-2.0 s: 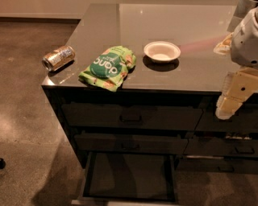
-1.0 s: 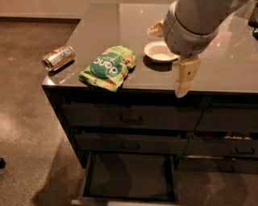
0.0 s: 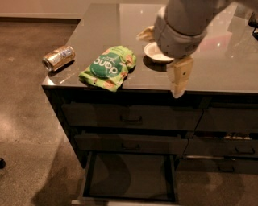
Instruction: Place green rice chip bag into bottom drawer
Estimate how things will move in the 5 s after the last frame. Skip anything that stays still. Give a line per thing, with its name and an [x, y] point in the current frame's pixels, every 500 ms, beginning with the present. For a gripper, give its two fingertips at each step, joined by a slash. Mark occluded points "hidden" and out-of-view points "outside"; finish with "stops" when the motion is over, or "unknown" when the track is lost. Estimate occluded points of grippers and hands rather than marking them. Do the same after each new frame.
green rice chip bag: [108, 68] [108, 68] [108, 68] [108, 68] [108, 68] [108, 68] [108, 69] [113, 62] [121, 49] [143, 58] [166, 62]
robot gripper: [137, 38]/[176, 97] [114, 45]/[157, 87] [91, 51]/[137, 78] [76, 56]/[125, 71] [78, 58]/[127, 69] [90, 62]/[125, 69] [102, 64]/[123, 68] [110, 59]/[127, 64] [122, 47]/[136, 56] [141, 55]/[154, 76] [161, 62]/[171, 85]

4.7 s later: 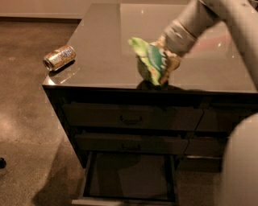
green rice chip bag: [153, 62] [173, 62] [179, 62] [179, 62] [179, 62] [179, 62] [184, 67] [193, 79] [198, 99] [198, 115] [191, 132]
robot gripper: [149, 59]/[161, 83] [168, 63]/[175, 87] [174, 64]/[180, 88] [173, 64]/[180, 87] [173, 64]/[179, 87] [173, 64]/[179, 87] [180, 63]/[188, 87] [190, 67]/[199, 92] [195, 82]/[206, 108] [195, 100]/[206, 124] [191, 121]/[196, 144]

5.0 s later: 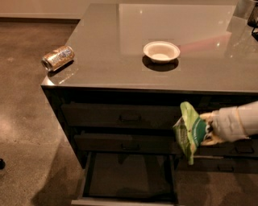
green rice chip bag: [191, 132] [188, 141] [186, 151] [183, 159] [179, 166] [177, 172] [173, 176] [166, 183] [161, 187] [159, 187] [153, 183]
robot gripper: [191, 121]/[196, 144] [190, 133]/[194, 153] [189, 144]/[191, 163] [186, 153]/[187, 170] [183, 162]/[182, 177] [180, 168]/[180, 183] [176, 172]/[175, 186] [169, 179]/[169, 193] [164, 183]/[164, 197] [162, 183]/[161, 197] [156, 180]/[155, 194]

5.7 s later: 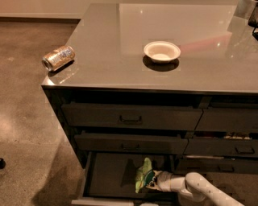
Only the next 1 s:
robot gripper: [148, 173]/[146, 186] [145, 170]/[142, 186] [143, 169]/[139, 189]

